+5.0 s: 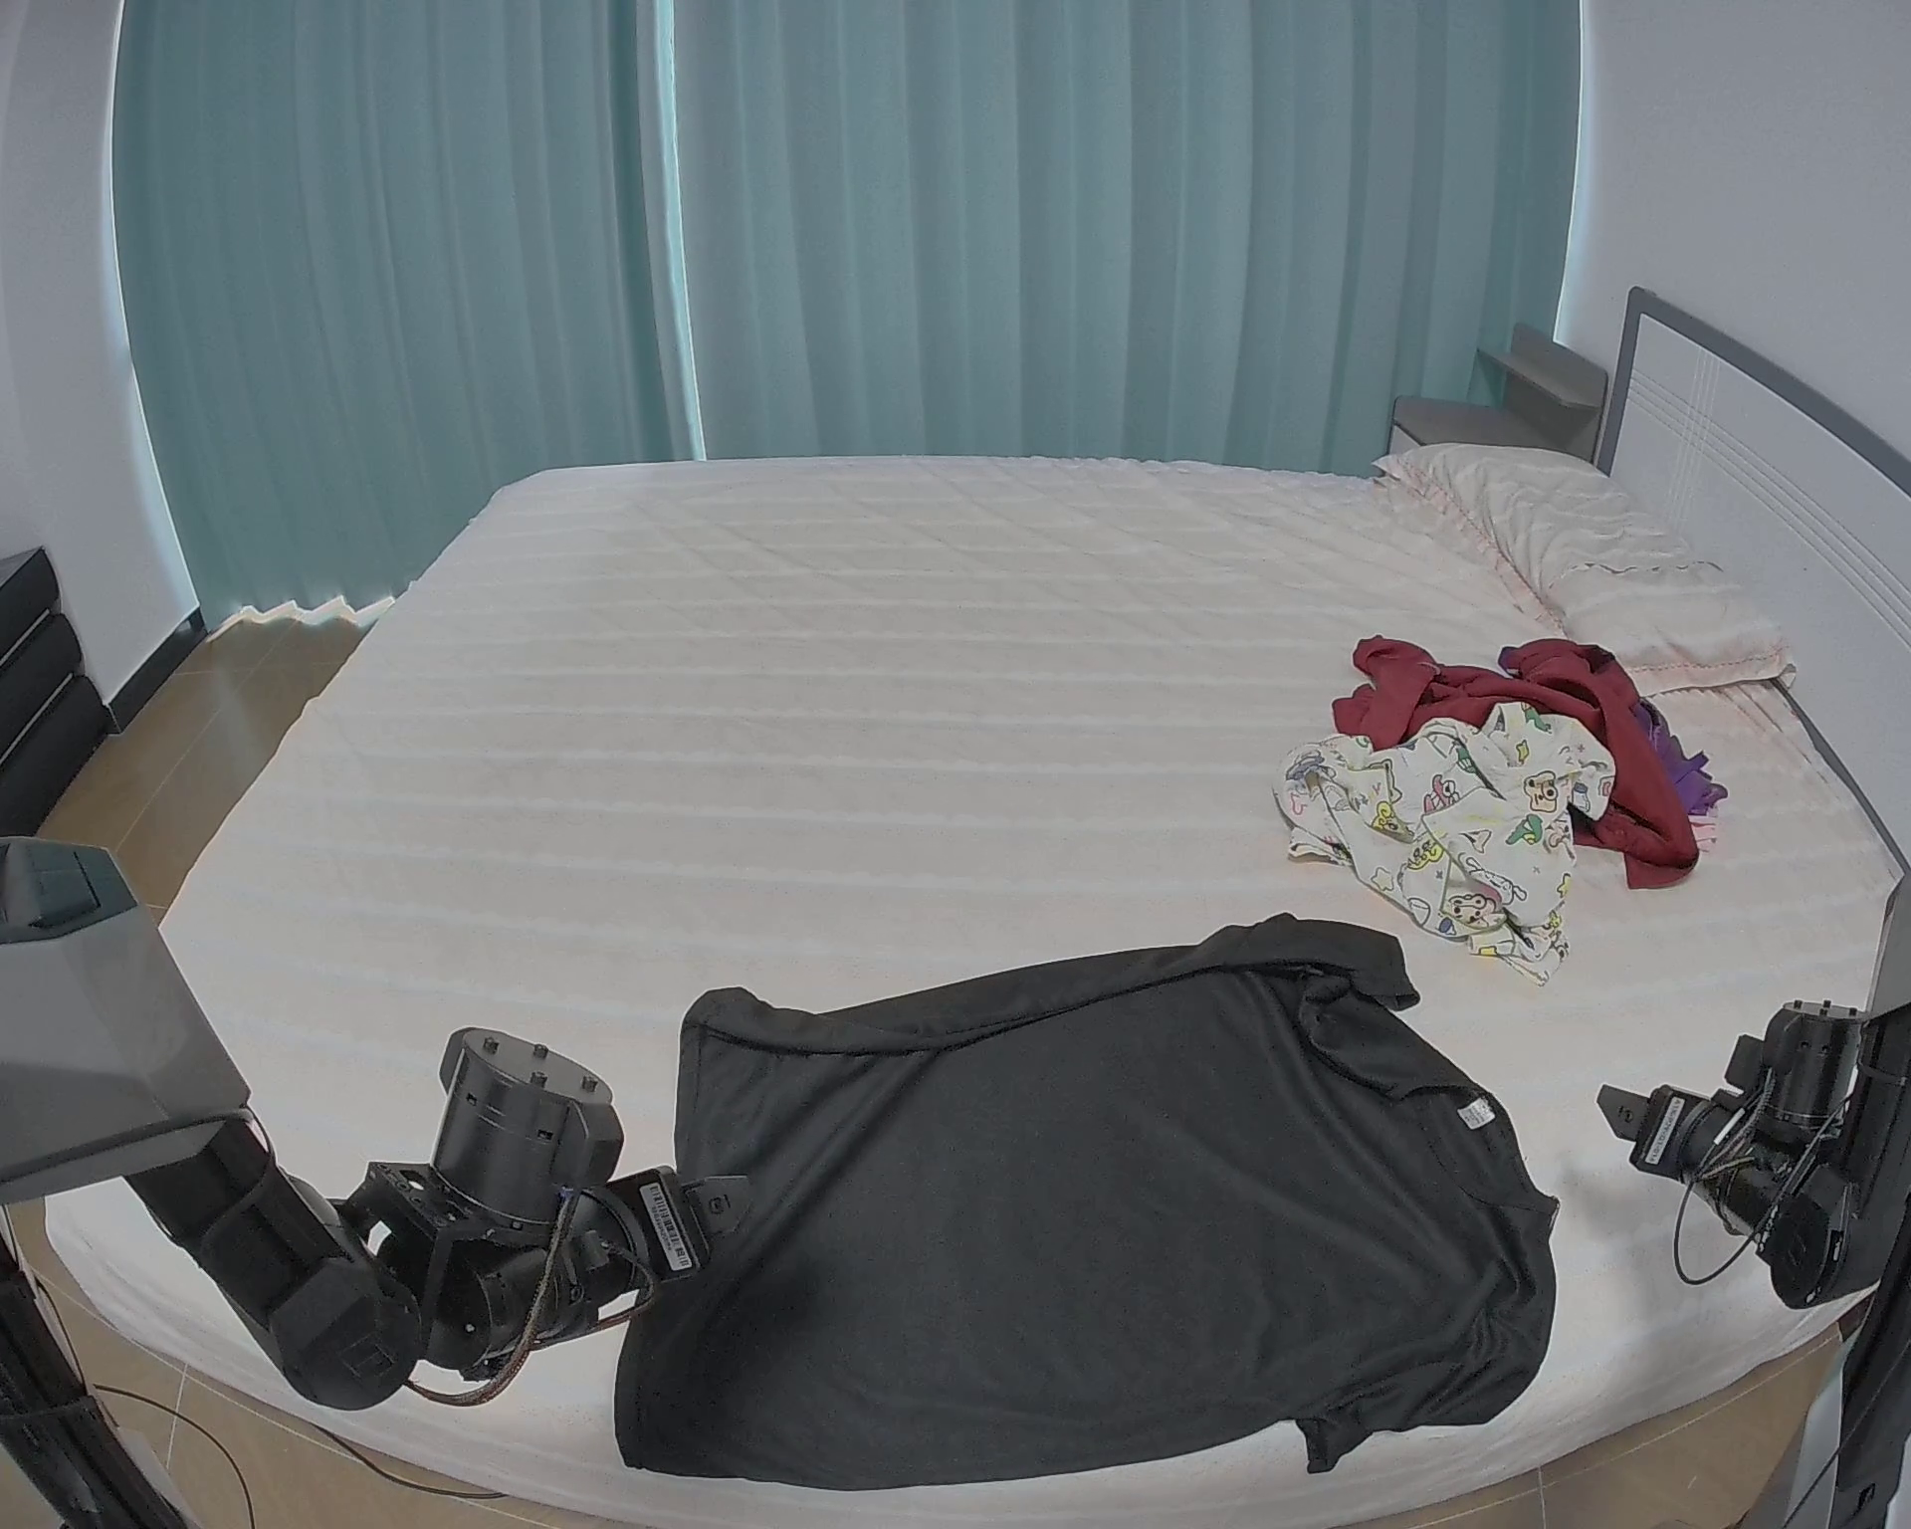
black T-shirt: (1087, 1218) (1090, 1281) (1093, 1344) (1090, 1353) (1090, 1353) (1090, 1353) (1085, 1345) (1081, 1337) (1078, 1325) (1076, 1306) (1075, 1288)
robot's left gripper: (596, 1232)/(739, 1190) (601, 1241)/(742, 1200) (621, 1221)/(754, 1175) (638, 1152)/(762, 1096) (646, 1109)/(765, 1062) (703, 1089)/(719, 1082) (660, 1020)/(666, 1017) (647, 1027)/(653, 1023) (645, 1027)/(651, 1023) (632, 1011)/(638, 1008) (609, 985)/(613, 981)
robot's right gripper: (1610, 1092)/(1703, 1120) (1604, 1102)/(1697, 1128) (1582, 1116)/(1676, 1141) (1564, 1128)/(1660, 1151) (1551, 1142)/(1649, 1162) (1544, 1153)/(1642, 1173) (1473, 1038)/(1562, 1081) (1357, 1014)/(1437, 1081) (1374, 1034)/(1396, 1053) (1406, 974)/(1410, 978) (1382, 876)/(1386, 880)

